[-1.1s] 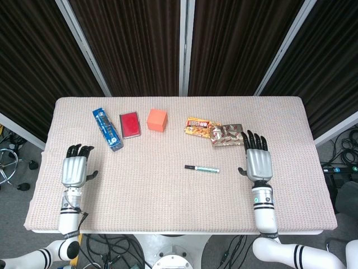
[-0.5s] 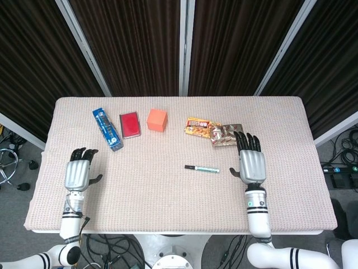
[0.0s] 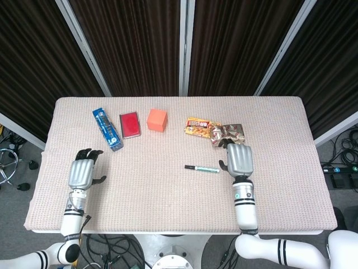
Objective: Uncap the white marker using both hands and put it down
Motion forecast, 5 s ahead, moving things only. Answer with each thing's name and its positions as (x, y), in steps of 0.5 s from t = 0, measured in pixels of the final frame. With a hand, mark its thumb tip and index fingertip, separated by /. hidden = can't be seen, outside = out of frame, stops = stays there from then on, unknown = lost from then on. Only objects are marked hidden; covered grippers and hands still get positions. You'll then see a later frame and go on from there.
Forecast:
white marker: (203, 169) (203, 169) (203, 169) (203, 169) (203, 169) (203, 169) (204, 169) (206, 156) (192, 139) (180, 139) (170, 141)
black marker cap: (190, 167) (190, 167) (190, 167) (190, 167) (190, 167) (190, 167) (190, 167) (191, 155) (176, 139) (165, 139) (154, 142)
left robot hand: (106, 177)/(103, 152) (111, 177)/(109, 152) (112, 176)/(111, 151) (112, 176)/(111, 151) (112, 177)/(111, 152) (112, 177)/(110, 152) (112, 178)/(110, 153) (119, 167)/(116, 141) (141, 149)/(141, 129) (148, 145)/(148, 131) (147, 148)/(146, 135)
right robot hand: (220, 161)/(219, 145) (216, 164)/(216, 156) (214, 166)/(213, 159) (212, 167)/(211, 160) (212, 168)/(211, 162) (211, 169)/(210, 164) (211, 170)/(210, 165) (214, 157)/(212, 152) (197, 140)/(195, 134) (184, 140)/(182, 134) (174, 142)/(172, 137)

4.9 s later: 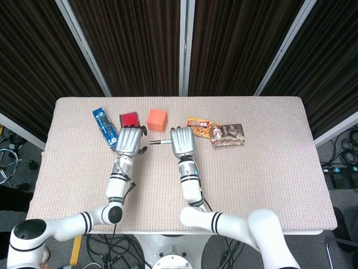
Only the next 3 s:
white marker: (170, 141) (167, 142) (166, 142) (169, 141) (183, 146) (194, 159) (198, 165)
black marker cap: (155, 142) (151, 143) (150, 143) (149, 143) (131, 148) (126, 163) (128, 168)
left robot hand: (147, 147)/(146, 134) (151, 150)/(149, 138) (150, 147)/(149, 140) (149, 145)/(147, 141) (131, 150)/(129, 146) (127, 165)/(124, 162) (117, 167)/(112, 149)
right robot hand: (174, 142)/(172, 137) (171, 143)/(169, 138) (170, 143)/(168, 138) (173, 142)/(171, 137) (188, 147)/(186, 141) (200, 160)/(197, 154) (211, 166)/(210, 138)

